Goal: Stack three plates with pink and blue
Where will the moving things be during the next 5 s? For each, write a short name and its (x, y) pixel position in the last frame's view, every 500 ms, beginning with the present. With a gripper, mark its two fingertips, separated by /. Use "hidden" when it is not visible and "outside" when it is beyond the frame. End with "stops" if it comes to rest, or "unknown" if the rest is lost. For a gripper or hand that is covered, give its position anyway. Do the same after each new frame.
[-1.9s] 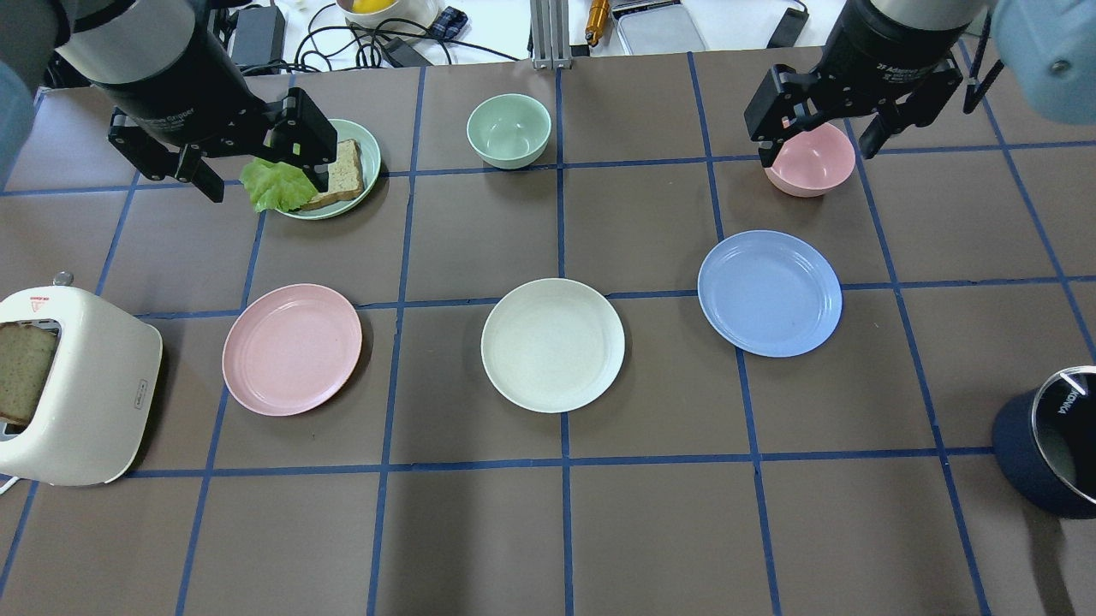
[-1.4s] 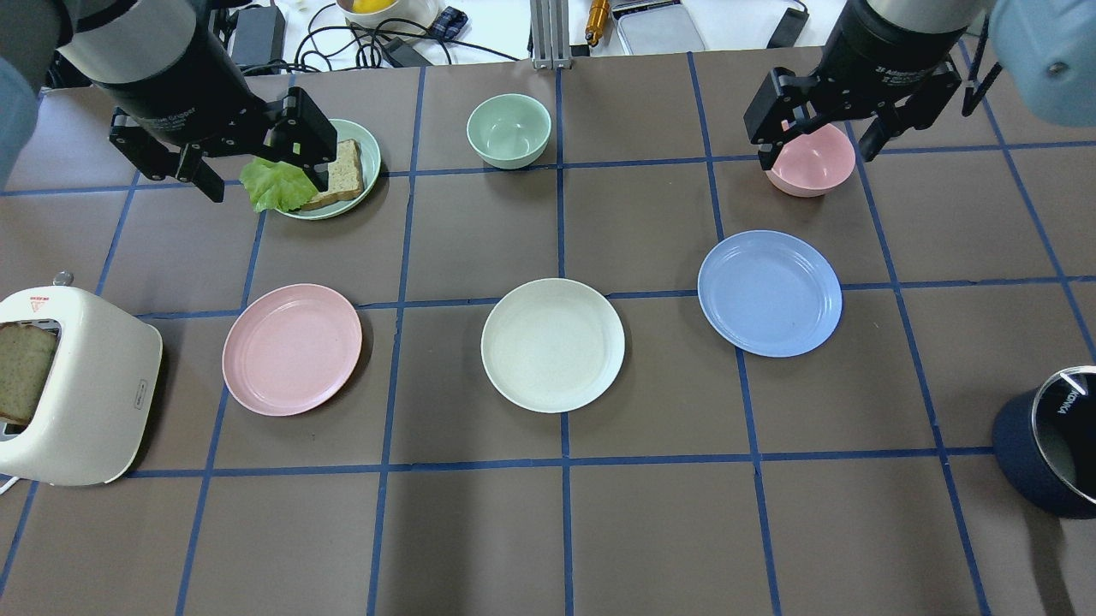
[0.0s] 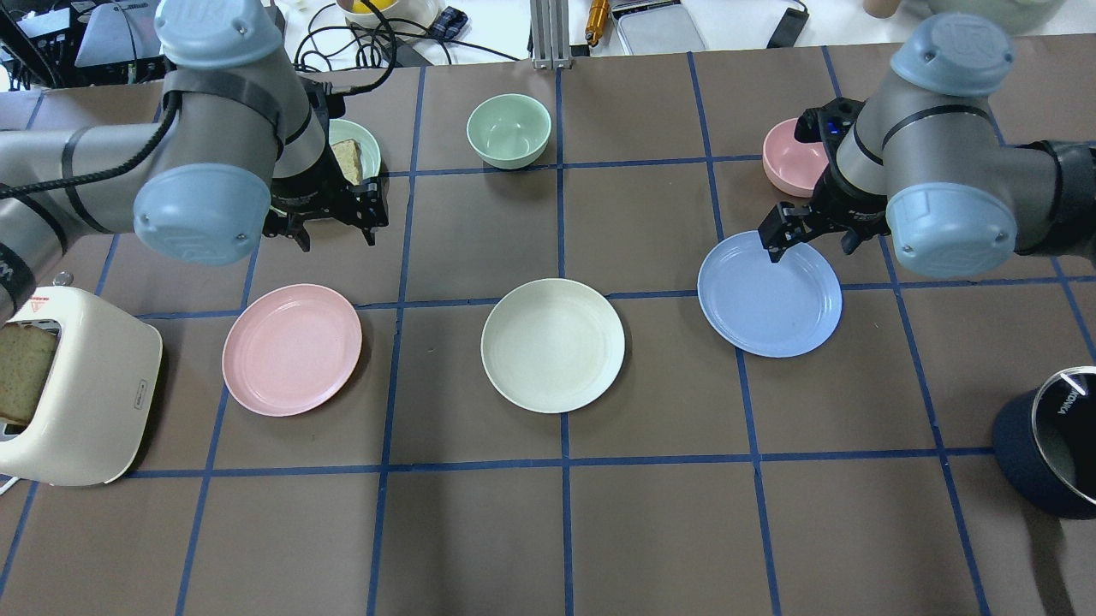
pink plate: (293, 349) (293, 349) (293, 349) (293, 349) (293, 349) (293, 349) (293, 349) (289, 344) (279, 328) (268, 313) (293, 276)
robot's left gripper: (310, 244)/(370, 238) (330, 286)/(380, 278) (344, 314)/(380, 305) (337, 324)/(372, 315) (340, 321)/(374, 312) (344, 319)/(376, 310) (350, 319)/(372, 313) (355, 322)/(370, 318) (357, 321)/(360, 320) (336, 305)/(339, 305) (353, 281)/(356, 281)
robot's right gripper: (775, 257)/(841, 250) (801, 261)/(864, 253) (800, 277)/(859, 271) (813, 294)/(854, 290) (828, 292)/(840, 291) (847, 265)/(849, 265) (853, 255)/(853, 255) (826, 294)/(841, 293) (815, 299)/(842, 297) (824, 298)/(836, 297) (828, 287)/(843, 285)

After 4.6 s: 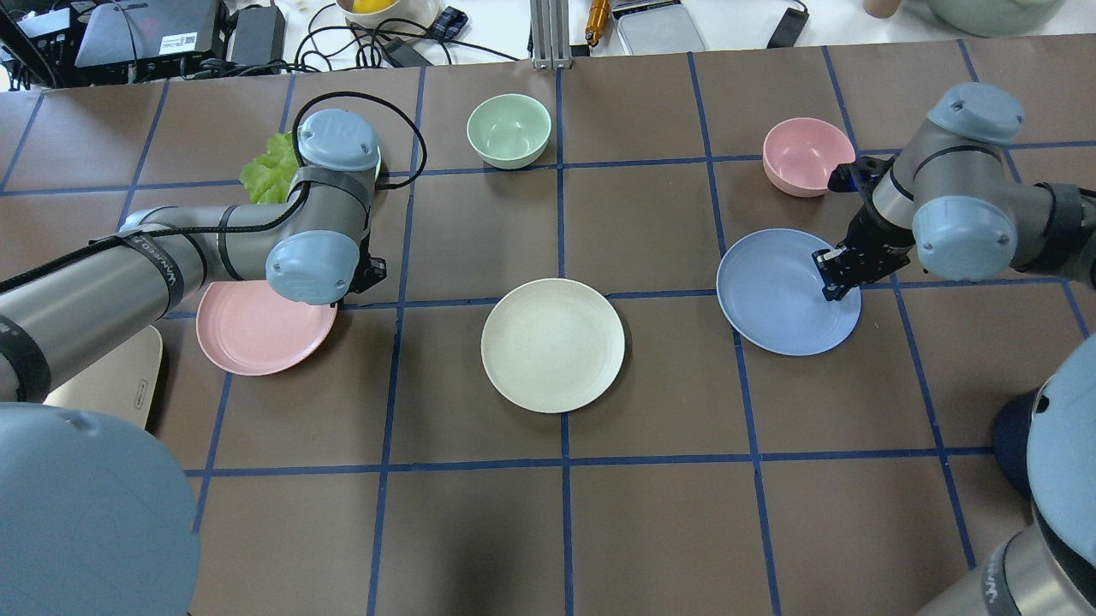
pink plate: (267, 311) (297, 271) (352, 248) (400, 223) (432, 200) (464, 205) (484, 236) (492, 269) (517, 318) (529, 334) (542, 338)
blue plate: (788, 291) (788, 291) (794, 289) (801, 287) (805, 286) (805, 286) (799, 287) (798, 287) (809, 265) stops
robot's left gripper: (335, 302)/(338, 302) (359, 277)/(362, 277) (427, 258)/(430, 259) (477, 239)/(480, 240) (489, 226)/(492, 227) (520, 231)/(523, 233) (543, 260)/(545, 262) (560, 303)/(563, 304) (587, 330)/(590, 331) (606, 338)/(609, 339) (619, 338)/(622, 338)
robot's right gripper: (826, 297)/(834, 297) (829, 284)/(844, 283) (839, 281)/(853, 280) (843, 277)/(861, 276) (852, 261)/(873, 259) (853, 272)/(874, 270) (855, 282)/(862, 282) (862, 274)/(865, 274) (875, 253)/(878, 253) stops

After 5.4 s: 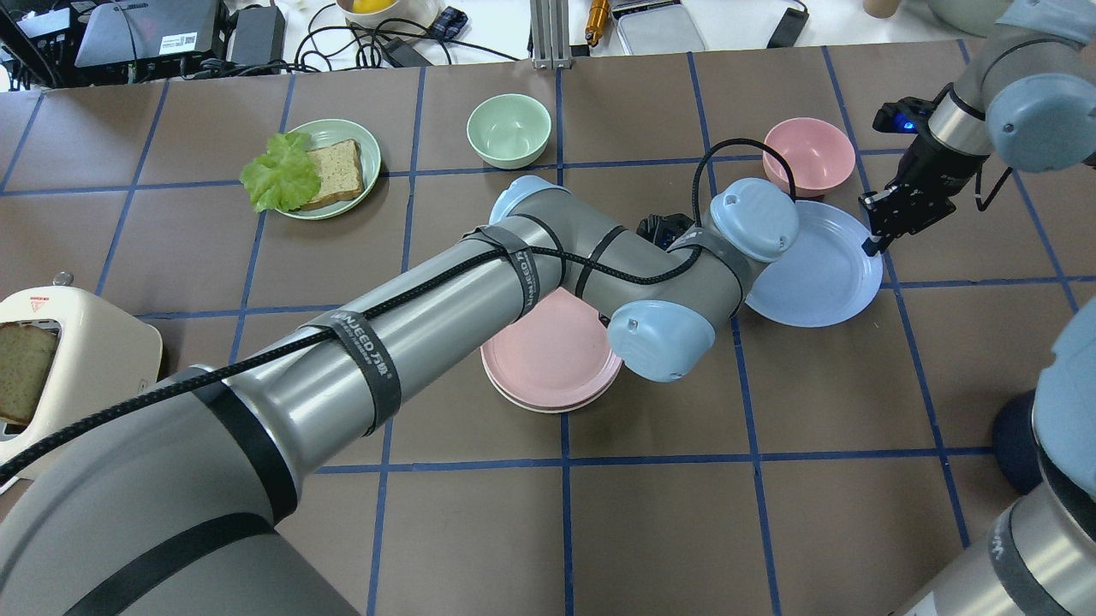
blue plate: (807, 264) (803, 263) (799, 262) (780, 265) (701, 273) (587, 293) (567, 317) (550, 339) stops
robot's left gripper: (619, 341)/(622, 341) (610, 343)/(615, 344) (595, 313)/(647, 323) (568, 254)/(635, 265) (490, 184)/(567, 194) (417, 141)/(498, 149) (359, 106)/(443, 111) (302, 89)/(388, 94) (262, 100)/(354, 104) (220, 162)/(313, 162) (203, 215)/(300, 214)
robot's right gripper: (868, 253)/(870, 253) (867, 254)/(869, 253) (862, 252)/(864, 252) (847, 258)/(849, 258) (770, 269)/(772, 269) (656, 295)/(659, 295) (624, 328)/(627, 329) (610, 308)/(637, 309) (637, 232)/(707, 229) (693, 167)/(780, 159) (733, 168)/(824, 158)

